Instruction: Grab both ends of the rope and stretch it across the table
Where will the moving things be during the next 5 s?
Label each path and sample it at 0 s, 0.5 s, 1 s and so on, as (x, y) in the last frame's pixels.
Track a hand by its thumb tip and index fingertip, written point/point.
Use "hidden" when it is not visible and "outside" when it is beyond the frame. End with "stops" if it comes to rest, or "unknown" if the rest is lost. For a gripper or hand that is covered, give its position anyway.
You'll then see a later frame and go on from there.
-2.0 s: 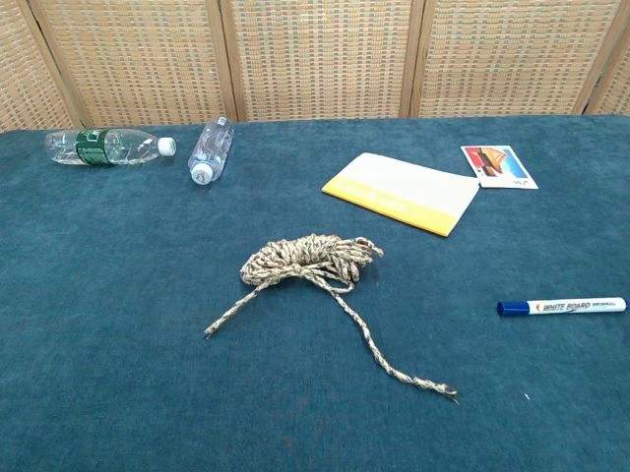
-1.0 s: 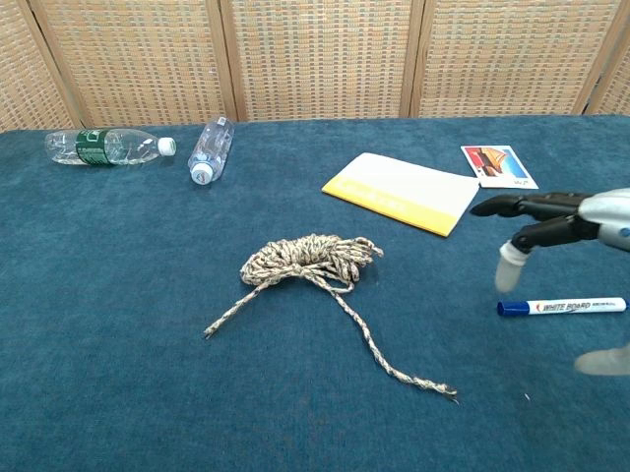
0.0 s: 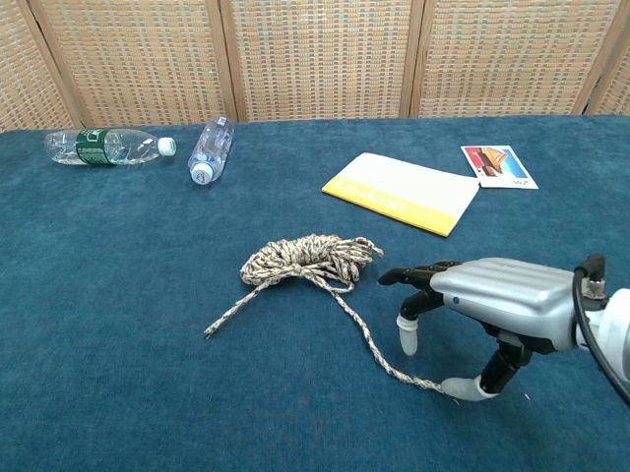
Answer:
left robot hand: outside outside outside outside outside (61, 280)/(123, 180) (125, 273)/(162, 227) (194, 304)/(223, 274) (222, 327)/(247, 302) (217, 317)/(238, 293) (211, 287)/(229, 260)
right robot hand: (443, 385)/(409, 354) (433, 394)/(405, 365) (428, 392)/(408, 370) (424, 379)/(414, 370) (421, 365)/(415, 360) (423, 348)/(417, 344) (426, 341)/(420, 337) (430, 337)/(424, 333) stops

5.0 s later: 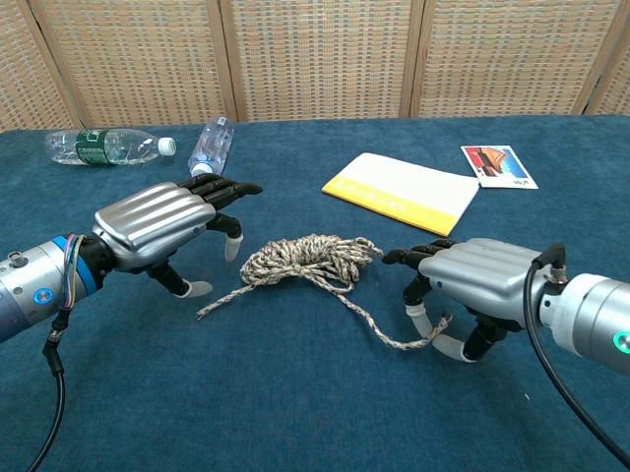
beige braided rope bundle: (313, 267) (313, 267) (313, 267) (313, 267) (313, 267) (313, 267) (313, 267) (313, 267) (313, 267) (300, 259) (280, 251)
left robot hand: (211, 287)/(229, 260) (209, 276)/(215, 250) (208, 297)/(208, 281) (211, 297)/(212, 292) (210, 301)/(212, 294) (208, 312)/(212, 297) (207, 315)/(211, 301) (204, 304)/(208, 298) (201, 290)/(205, 287) (173, 249)/(177, 246) (109, 209)/(113, 206)
right robot hand: (433, 340)/(427, 336) (432, 343)/(426, 339) (435, 342)/(429, 338) (436, 348)/(430, 344) (435, 351)/(429, 346) (437, 351)/(431, 346) (438, 351)/(432, 347) (437, 351)/(431, 347) (438, 340)/(432, 336) (463, 297)/(457, 292) (537, 244)/(531, 239)

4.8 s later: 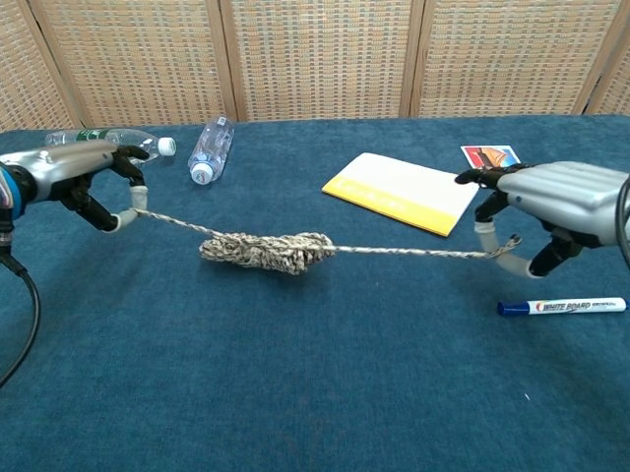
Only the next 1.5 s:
beige braided rope bundle: (280, 250) (282, 254) (286, 263) (287, 258)
left robot hand: (136, 212)/(140, 209) (69, 205)/(73, 201) (54, 197)/(58, 194) (44, 199)/(61, 191)
right robot hand: (497, 257)/(491, 252) (597, 224)/(592, 219) (622, 228)/(616, 223) (628, 238)/(623, 227)

